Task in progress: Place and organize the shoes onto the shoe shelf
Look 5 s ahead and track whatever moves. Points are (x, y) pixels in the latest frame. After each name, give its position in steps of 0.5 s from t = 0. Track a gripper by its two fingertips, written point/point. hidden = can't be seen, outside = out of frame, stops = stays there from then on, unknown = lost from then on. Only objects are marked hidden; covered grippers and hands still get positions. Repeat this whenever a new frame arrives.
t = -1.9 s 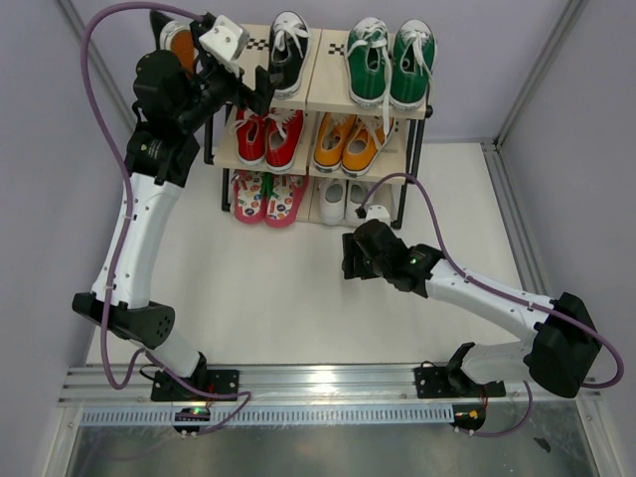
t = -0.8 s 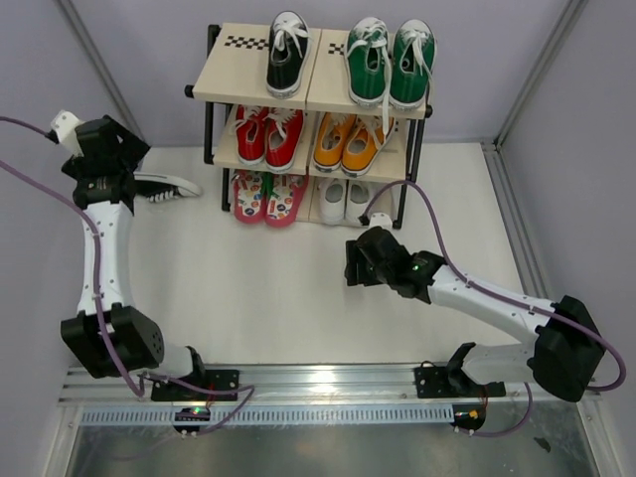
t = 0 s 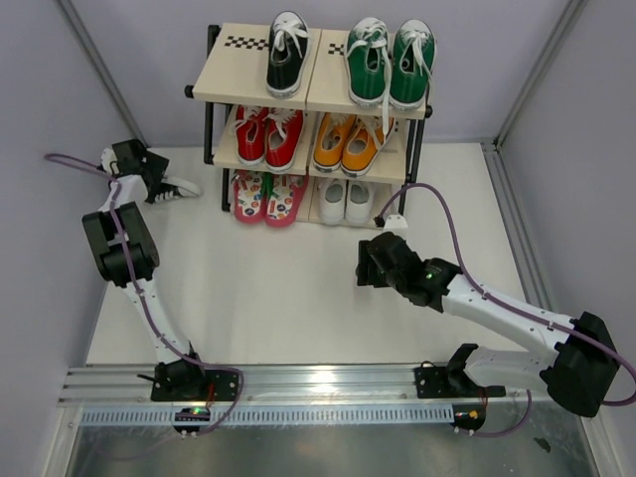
black sneaker with white laces: (157, 186) (161, 178) (163, 175) (165, 171) (169, 165) (169, 165) (169, 164) (168, 163) (173, 171) (182, 201) (196, 249)
robot's left gripper: (155, 191)/(165, 166) (161, 167)/(164, 161) (160, 181)/(168, 172) (170, 181)/(184, 167) (176, 174)/(193, 158) (144, 170)/(154, 149) (153, 172)/(157, 152) (157, 160)/(159, 146) (161, 158)/(161, 155) (168, 181)/(169, 178) (185, 243)/(186, 240)

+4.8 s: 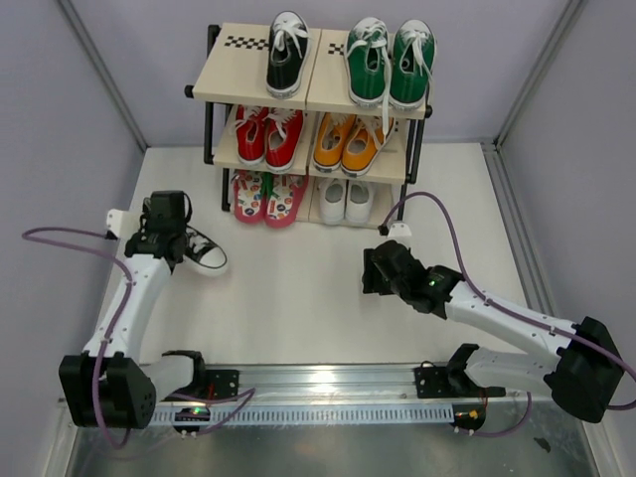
black sneaker with white laces: (188, 241) (212, 266) (233, 285) stops
robot's left gripper: (170, 229)/(171, 226) (210, 279)/(211, 276) (198, 262)/(223, 235) (210, 230)/(239, 248) (206, 253)/(222, 280) (201, 271)/(215, 300) (210, 265)/(220, 291) (219, 273)/(219, 273) (217, 257)/(226, 274) (215, 266)/(221, 299) (228, 252)/(222, 286)

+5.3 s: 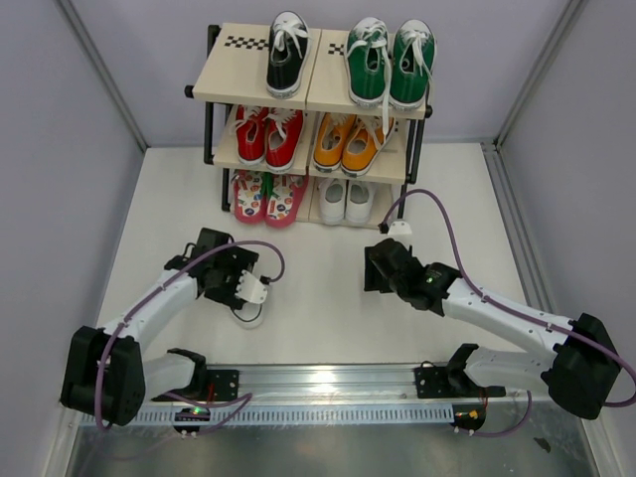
black sneaker with white laces: (234, 284) (240, 266) (239, 261) (227, 274) (225, 295) (230, 295) (230, 295) (230, 295) (230, 295) (225, 281) (197, 238)
robot's left gripper: (238, 257)/(228, 289) (236, 279)/(236, 279) (235, 253)/(235, 253) (227, 272)/(227, 272) (221, 295)/(222, 295) (212, 293)/(239, 286) (204, 320)/(222, 307) (206, 333)/(219, 322) (212, 331)/(223, 322) (212, 302)/(212, 302) (177, 251)/(177, 251)

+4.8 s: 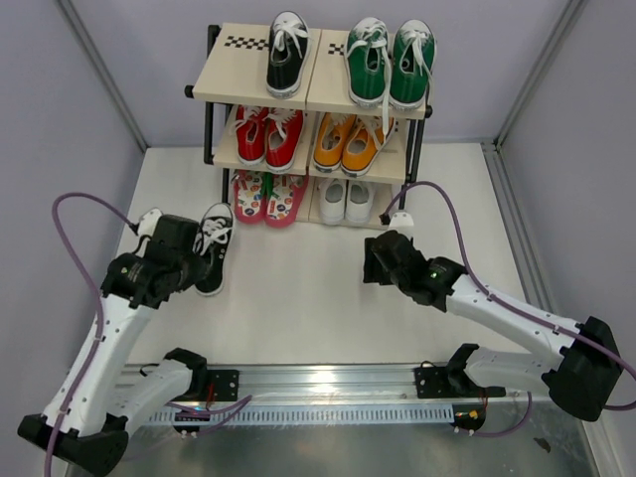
black sneaker with white laces: (213, 249) (193, 229) (210, 225) (163, 318) (161, 321) (161, 321) (161, 321) (161, 321) (161, 321) (163, 319) (173, 298)
robot's left gripper: (197, 270)/(197, 270) (144, 205)/(144, 205) (129, 87)/(129, 87) (124, 87)/(126, 85) (158, 245)/(193, 220) (138, 310)/(160, 277) (126, 345)/(135, 308) (137, 343)/(143, 306) (137, 336)/(144, 303) (148, 334)/(152, 315) (157, 298)/(157, 298)
robot's right gripper: (366, 267)/(388, 266) (363, 258)/(386, 256) (361, 259)/(384, 257) (355, 259)/(377, 256) (335, 268)/(365, 256) (333, 274)/(362, 261) (330, 279)/(358, 264) (330, 278)/(359, 263) (332, 275)/(361, 262) stops

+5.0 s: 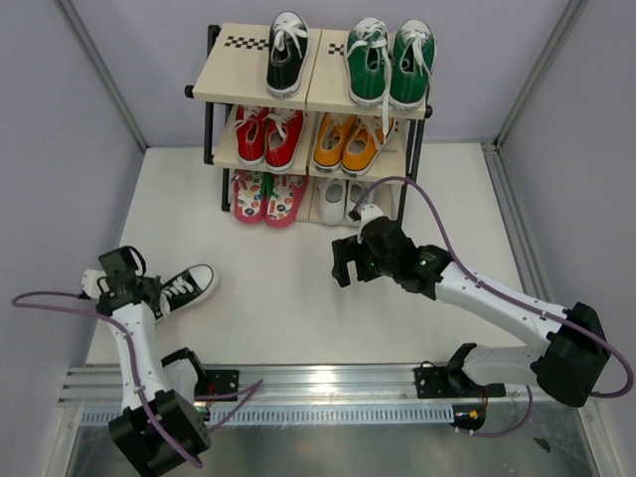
black sneaker with white laces: (174, 296) (131, 211) (164, 102) (211, 54) (226, 36) (231, 31) (229, 38) (227, 44) stops
robot's left gripper: (155, 294)/(155, 293) (113, 216)/(112, 215) (125, 81)/(125, 80) (193, 51)/(193, 49) (195, 31)/(194, 30) (203, 24)/(202, 23) (209, 26)/outside outside (135, 14)/outside (174, 88)/(208, 90) (178, 76)/(212, 84)
robot's right gripper: (334, 273)/(365, 261) (332, 260)/(365, 249) (333, 258)/(366, 248) (336, 261)/(370, 253) (339, 264)/(372, 256) (341, 263)/(375, 257) (343, 265)/(377, 259) (341, 266)/(375, 260) stops

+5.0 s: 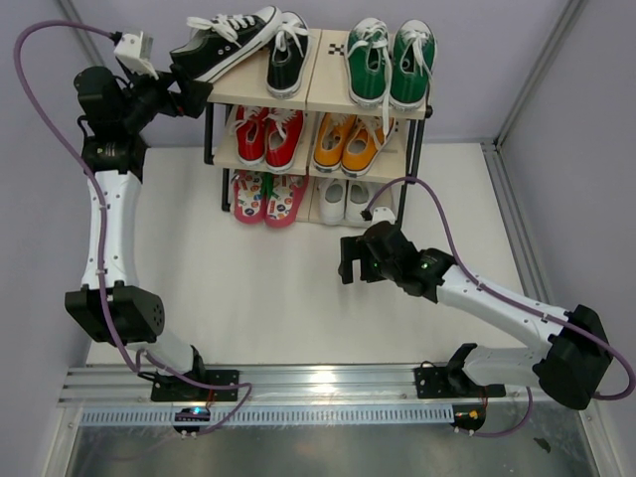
black sneaker with white laces: (227, 46) (228, 45) (227, 44) (237, 48) (245, 47) stops
robot's left gripper: (178, 76)/(212, 84) (190, 68)/(213, 75) (192, 70)/(213, 71) (216, 80)/(241, 79) (223, 80)/(249, 76) (228, 74)/(255, 70) (224, 79)/(264, 76) (219, 71)/(260, 68) (223, 72)/(259, 67) (230, 66)/(262, 61) (230, 65)/(253, 60)
robot's right gripper: (341, 270)/(374, 264) (340, 270)/(374, 265) (341, 270)/(374, 265) (343, 272)/(376, 267) (345, 273)/(378, 268) (346, 273)/(380, 269) (346, 273)/(380, 269) (346, 273)/(380, 269) (350, 277)/(384, 274) stops

